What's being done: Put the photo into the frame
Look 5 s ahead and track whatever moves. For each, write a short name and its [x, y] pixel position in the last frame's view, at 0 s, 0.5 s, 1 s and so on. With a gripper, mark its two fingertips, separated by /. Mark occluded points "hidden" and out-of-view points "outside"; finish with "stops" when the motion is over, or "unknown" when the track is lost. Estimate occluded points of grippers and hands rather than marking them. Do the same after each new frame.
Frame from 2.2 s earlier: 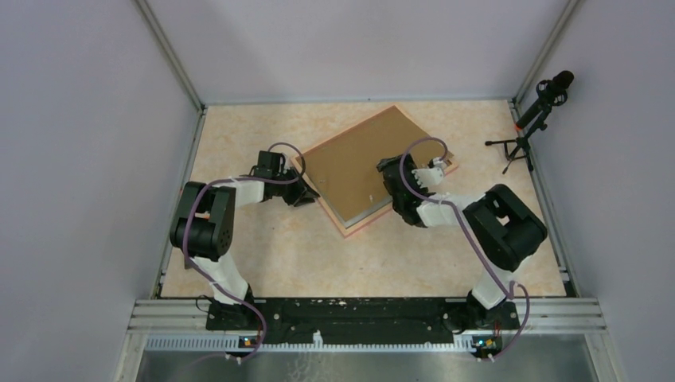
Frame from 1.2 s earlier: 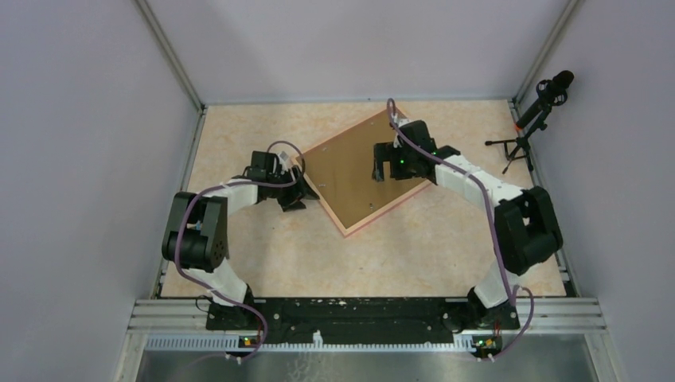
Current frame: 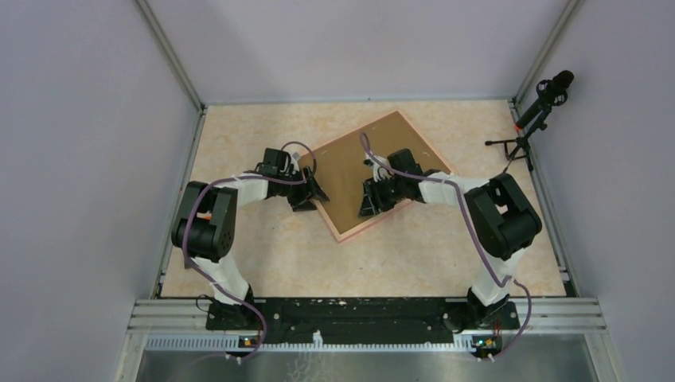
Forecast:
wooden picture frame with brown backing: [372, 172] [372, 172] [373, 174] [373, 174] [373, 174] [373, 174] [364, 177] [353, 180] [343, 184] [355, 201] [355, 201]
robot's left gripper: [316, 207]/[328, 199] [317, 208]/[328, 200] [306, 208]/[321, 200] [294, 202]/[310, 195] [296, 204]/[312, 197] [297, 204]/[312, 197] [296, 204]/[312, 197] [304, 200]/[321, 195] stops
robot's right gripper: [359, 216]/[366, 213] [354, 229]/[357, 223] [366, 196]/[387, 202] [369, 211]/[383, 225] [367, 215]/[380, 229] [372, 223]/[375, 226] [377, 219]/[388, 221] [373, 204]/[396, 207] [386, 207]/[390, 208] [400, 186]/[424, 188] [403, 177]/[421, 179]

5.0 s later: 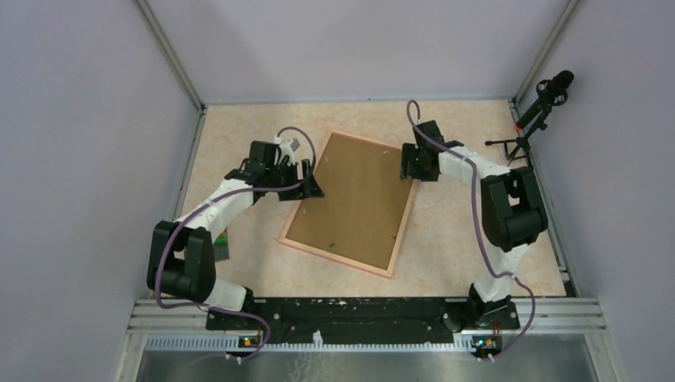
wooden picture frame with brown backing: [355, 201] [354, 201] [352, 201] [352, 201] [352, 201] [352, 201] [350, 199] [343, 195] stops
robot's right gripper: [403, 177]/[421, 179] [408, 179]/[417, 180] [408, 177]/[414, 179] [406, 170]/[417, 174] [411, 178]/[414, 179] [407, 173]/[419, 176] [415, 180]/[416, 180] [397, 197]/[407, 212] [404, 163]/[432, 162] [398, 172]/[414, 167] [395, 170]/[406, 166]

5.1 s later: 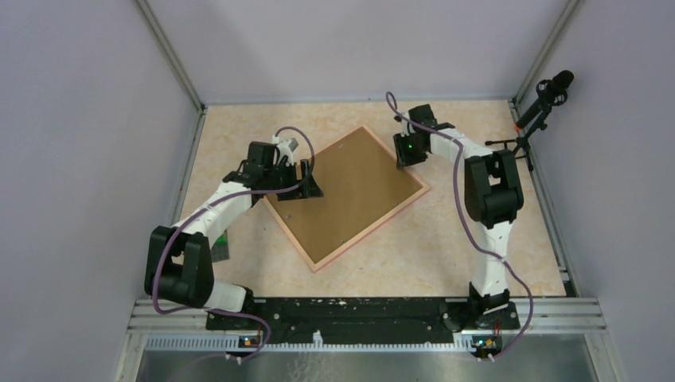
wooden picture frame with brown backing: [342, 195] [333, 191] [333, 190] [333, 190] [347, 195] [347, 197] [347, 197] [347, 196] [349, 191] [353, 184] [357, 186]
robot's left gripper: [304, 196]/[322, 194] [304, 196]/[322, 194] [304, 196]/[322, 194] [307, 198]/[325, 196] [316, 197]/[338, 196] [304, 193]/[330, 193] [320, 232]/[342, 229] [312, 250]/[335, 238] [317, 231]/[335, 215] stops
robot's right gripper: [398, 167]/[405, 166] [397, 170]/[401, 171] [394, 173]/[409, 176] [387, 160]/[394, 161] [410, 178]/[415, 180] [415, 193]/[418, 196] [416, 193]/[418, 195] [417, 193]/[418, 194] [417, 204]/[417, 204] [419, 189]/[442, 198] [417, 188]/[421, 189]

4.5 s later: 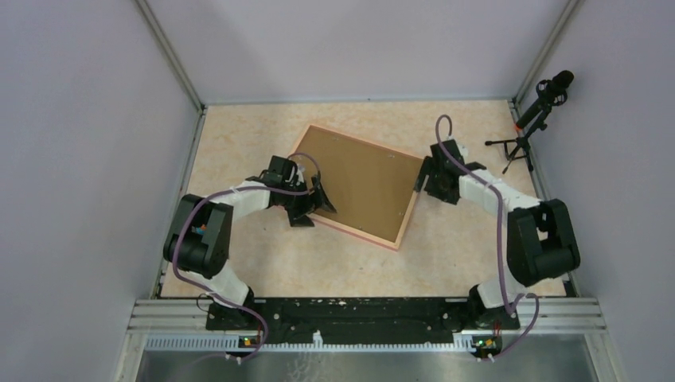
robot's left gripper: [314, 224]/[335, 212] [314, 228]/[334, 217] [308, 214]/[328, 200] [296, 200]/[319, 192] [302, 201]/[325, 193] [307, 203]/[328, 194] stops
robot's right gripper: [419, 190]/[442, 198] [417, 187]/[421, 189] [412, 214]/[415, 215] [396, 180]/[421, 180] [400, 179]/[426, 179] [407, 181]/[419, 179] [412, 183]/[426, 180] [416, 180]/[422, 180] [410, 180]/[425, 180] [403, 176]/[420, 176] [410, 176]/[418, 176]

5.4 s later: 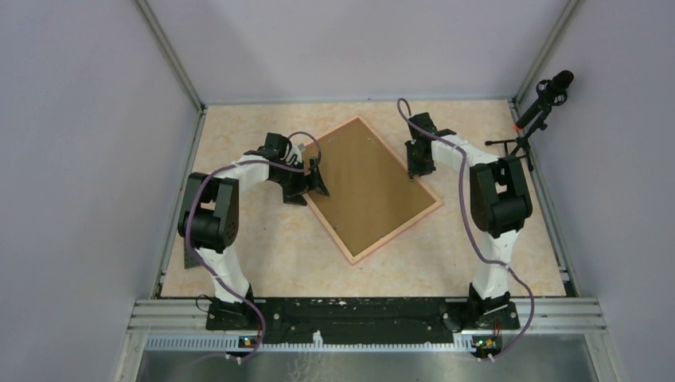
wooden picture frame with brown backing: [361, 187] [361, 187] [358, 175] [361, 173] stops
robot's right gripper: [412, 176]/[417, 176] [408, 178]/[420, 178] [415, 181]/[417, 181] [402, 169]/[421, 170] [411, 169]/[412, 170] [401, 190]/[409, 195] [409, 153]/[430, 162] [412, 156]/[427, 160] [412, 154]/[427, 158] [419, 155]/[421, 156] [409, 153]/[426, 160]

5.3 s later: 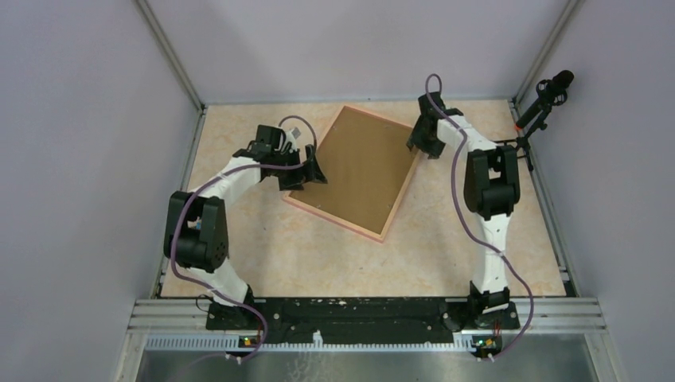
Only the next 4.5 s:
wooden picture frame with brown backing: [360, 170] [360, 181] [358, 191] [351, 195] [351, 195] [356, 197] stops
robot's left gripper: [304, 188]/[326, 181] [296, 201]/[318, 191] [305, 212]/[325, 198] [289, 196]/[311, 186] [283, 229]/[307, 220] [293, 223]/[315, 213] stops
robot's right gripper: [414, 151]/[428, 158] [426, 171]/[426, 172] [410, 202]/[416, 209] [406, 176]/[434, 182] [397, 163]/[417, 163] [410, 185]/[430, 186] [411, 179]/[426, 178] [418, 175]/[425, 176] [412, 183]/[430, 183] [414, 178]/[428, 178]

